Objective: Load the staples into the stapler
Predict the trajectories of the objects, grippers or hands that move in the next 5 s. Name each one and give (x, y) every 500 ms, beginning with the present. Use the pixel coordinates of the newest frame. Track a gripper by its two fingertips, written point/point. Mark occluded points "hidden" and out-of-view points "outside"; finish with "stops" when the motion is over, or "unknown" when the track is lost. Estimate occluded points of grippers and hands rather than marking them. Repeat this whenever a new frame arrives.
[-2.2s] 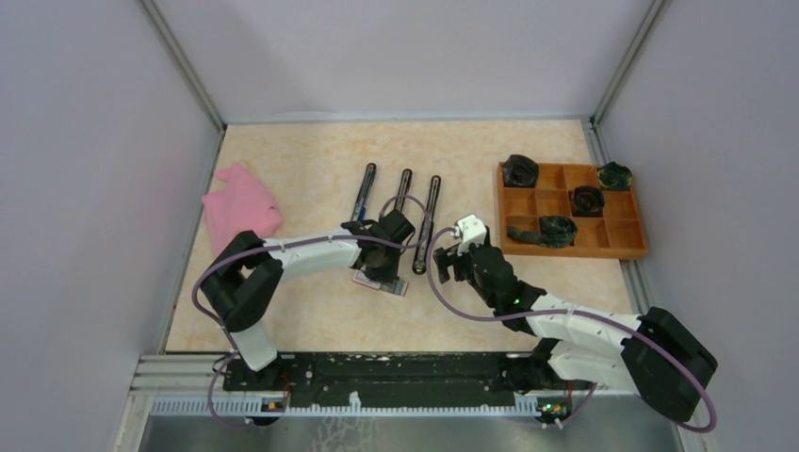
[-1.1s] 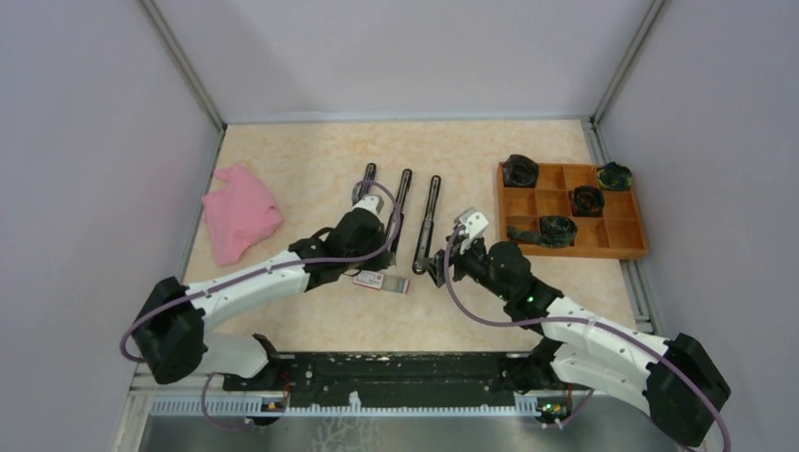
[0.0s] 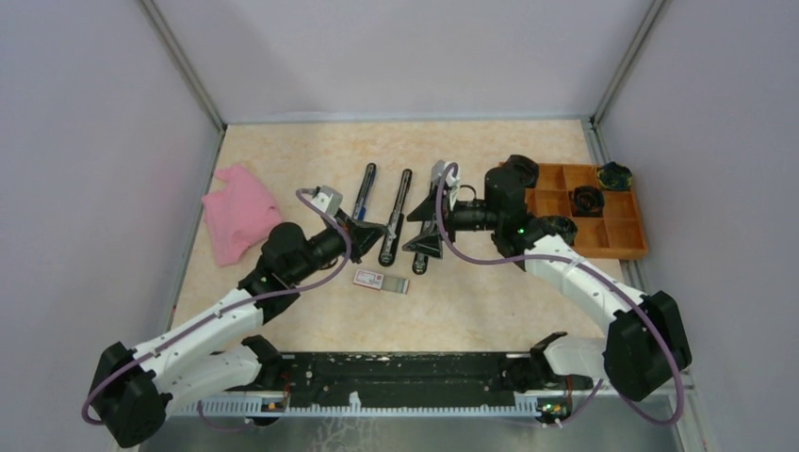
silver staple strip: (390, 232) (392, 232) (393, 231) (392, 233) (395, 239) (398, 245) stops
robot's left gripper: (387, 227)/(387, 227) (390, 227)/(390, 227) (392, 228)/(392, 228) (391, 228)/(393, 230) (378, 223)/(393, 233) (382, 233)/(395, 242) (391, 237)/(400, 244) (396, 239)/(402, 244) (397, 241)/(402, 246) (400, 244)/(402, 246) (392, 242)/(394, 244)
robot's right gripper: (402, 245)/(406, 218) (398, 244)/(398, 223) (394, 240)/(392, 227) (392, 237)/(392, 233) (392, 244)/(393, 240) (398, 249)/(398, 244) (399, 251)/(399, 247) (399, 252)/(399, 248) (399, 253)/(399, 249) (400, 253)/(400, 250) (401, 253)/(404, 233)

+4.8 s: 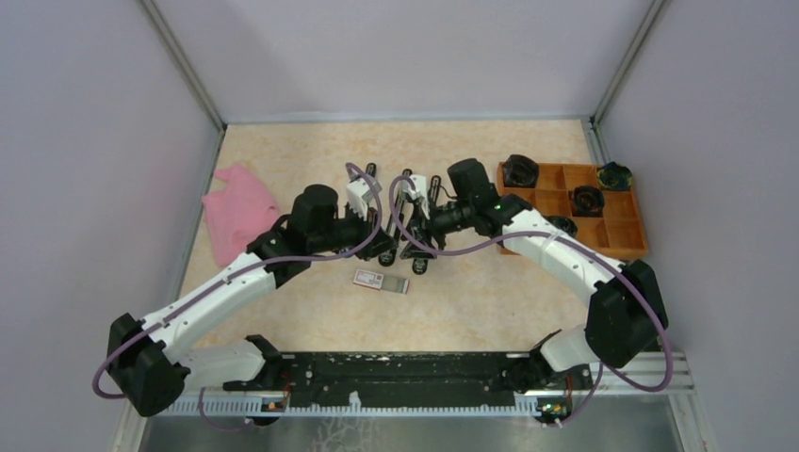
robot's left gripper: (396, 242)/(397, 243) (388, 241)/(390, 242) (384, 230)/(386, 231) (383, 230)/(386, 231) (384, 229)/(387, 229) (387, 227)/(389, 227) (387, 226)/(390, 226) (387, 227)/(390, 227) (389, 226)/(391, 226) (388, 235)/(390, 235) (381, 238)/(392, 239)
robot's right gripper: (399, 256)/(400, 239) (412, 247)/(427, 224) (431, 234)/(457, 218) (442, 225)/(471, 213) stops

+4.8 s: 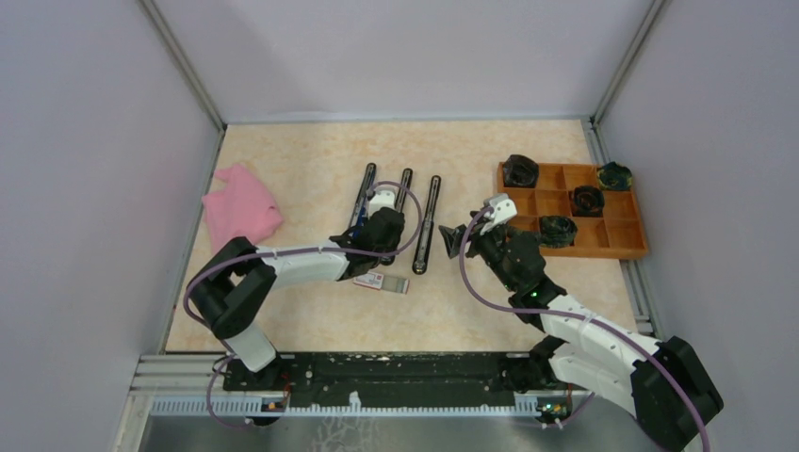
robot's left gripper: (385, 236)/(392, 236) (378, 237)/(395, 238) (381, 259)/(397, 259) (391, 278)/(399, 278) (395, 279)/(399, 279) (396, 281)/(399, 281) (398, 281)/(398, 281) (397, 267)/(397, 267) (382, 242)/(382, 242) (388, 251)/(400, 252) (394, 262)/(407, 264)
robot's right gripper: (441, 225)/(470, 211) (438, 230)/(466, 216) (436, 240)/(463, 227) (439, 244)/(466, 232) (438, 242)/(465, 229) (438, 241)/(465, 229) (438, 242)/(465, 230) (434, 245)/(460, 231) (418, 253)/(436, 233) (425, 252)/(447, 238) (442, 241)/(469, 231)

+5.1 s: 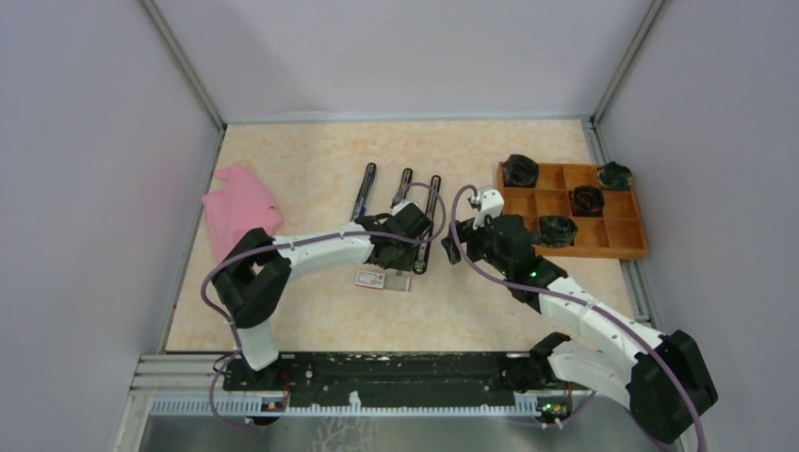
silver staple strip: (401, 270) (401, 270) (401, 270) (400, 268) hidden (391, 221) (394, 221) (397, 224) (393, 224) stops
robot's left gripper: (394, 263)/(406, 265) (396, 266)/(405, 268) (399, 266)/(404, 267) (399, 263)/(402, 264) (392, 239)/(395, 239) (389, 221)/(391, 221) (393, 217)/(395, 218) (395, 220)/(397, 221) (394, 221)/(395, 222) (387, 220)/(388, 221) (386, 216)/(386, 217)
robot's right gripper: (443, 239)/(470, 230) (445, 240)/(472, 231) (445, 240)/(472, 231) (442, 242)/(469, 232) (429, 249)/(452, 235) (409, 250)/(423, 230) (399, 243)/(406, 224) (397, 234)/(399, 218) (395, 230)/(394, 220) (393, 227)/(391, 219) (389, 229)/(388, 221)

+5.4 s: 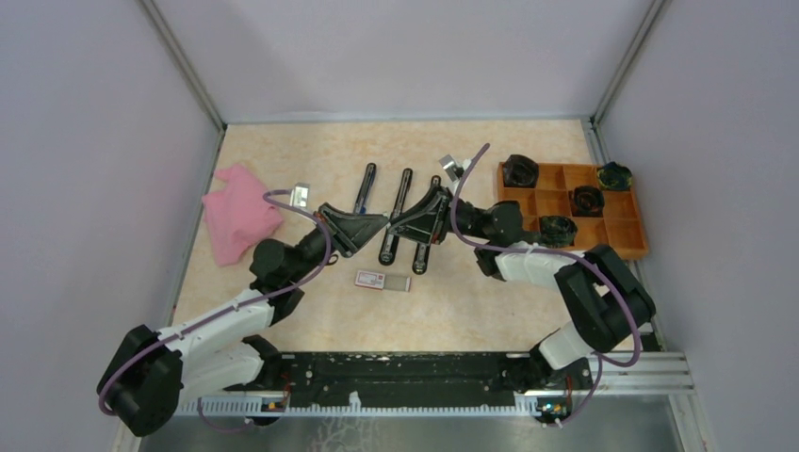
robot's left gripper: (387, 216)/(387, 217) (385, 217)/(388, 220) (353, 223)/(370, 224) (287, 209)/(319, 204) (256, 219)/(296, 212) (244, 222)/(285, 214) stops
robot's right gripper: (387, 228)/(387, 224) (387, 228)/(386, 226) (402, 221)/(404, 220) (427, 236)/(431, 236) (428, 242)/(432, 243) (425, 247)/(429, 248) stops

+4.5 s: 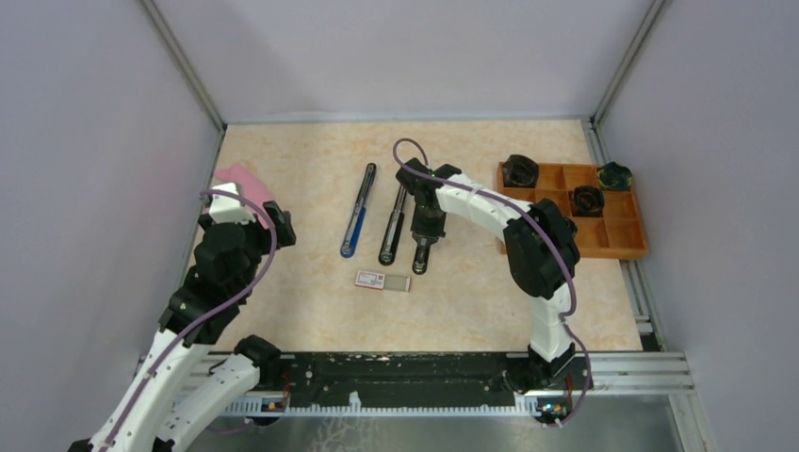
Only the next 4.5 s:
robot's left gripper: (246, 220)/(286, 212) (246, 220)/(286, 212) (247, 220)/(287, 212) (247, 220)/(287, 212) (248, 220)/(287, 212) (247, 220)/(287, 212) (248, 220)/(287, 212) (248, 220)/(288, 212) (262, 220)/(300, 215) (306, 231)/(340, 227)
robot's right gripper: (421, 245)/(425, 245) (422, 245)/(426, 245) (422, 245)/(426, 246) (422, 245)/(426, 246) (422, 246)/(426, 247) (422, 248)/(426, 249) (422, 248)/(427, 249) (420, 248)/(429, 249) (432, 255)/(441, 255) (443, 244)/(461, 241)

